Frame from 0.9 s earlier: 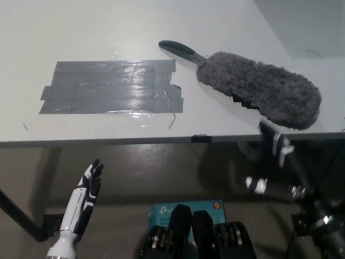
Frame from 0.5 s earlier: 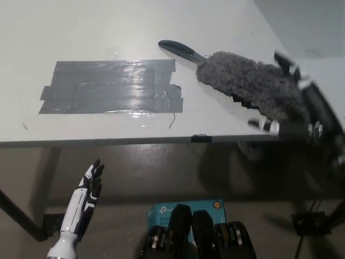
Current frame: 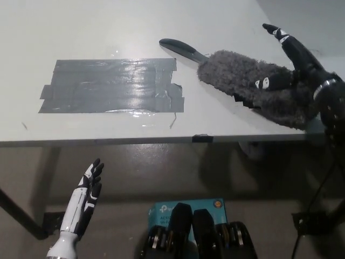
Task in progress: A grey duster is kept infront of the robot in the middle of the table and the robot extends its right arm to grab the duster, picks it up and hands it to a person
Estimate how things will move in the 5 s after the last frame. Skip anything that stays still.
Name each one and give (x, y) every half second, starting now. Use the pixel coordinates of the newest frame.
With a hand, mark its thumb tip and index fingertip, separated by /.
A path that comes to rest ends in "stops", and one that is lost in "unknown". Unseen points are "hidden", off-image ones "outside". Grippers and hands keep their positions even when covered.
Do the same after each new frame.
grey fluffy duster: (251, 86) (251, 86) (248, 87) (247, 87) (248, 85) (239, 87) (231, 95) (236, 98) (234, 108) (222, 124) (210, 135)
left robot hand: (99, 183)/(98, 159) (99, 181)/(98, 157) (99, 180)/(98, 156) (99, 179)/(99, 154) (99, 176)/(99, 152) (100, 174)/(100, 149) (100, 173)/(99, 148) (100, 174)/(100, 150) stops
right robot hand: (256, 85)/(263, 25) (259, 94)/(267, 46) (253, 106)/(264, 62) (252, 111)/(264, 70) (257, 103)/(272, 68) (258, 104)/(273, 73) (251, 109)/(263, 80) (245, 111)/(262, 92) (240, 122)/(262, 111) (229, 139)/(253, 133) (218, 149)/(240, 148)

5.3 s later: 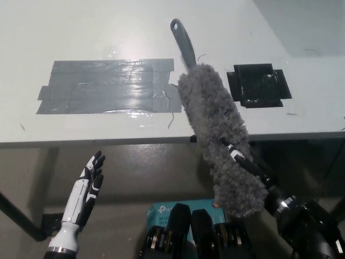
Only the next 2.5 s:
grey fluffy duster: (217, 128) (231, 111) (239, 102) (241, 96) hidden hidden
right robot hand: (224, 141)/(245, 145) (240, 126)/(245, 131) (250, 119)/(241, 122) (253, 119)/(233, 114) (250, 124)/(219, 107) (253, 140)/(238, 134)
human hand: outside outside (231, 33)/(208, 43) (232, 29)/(213, 33) outside outside

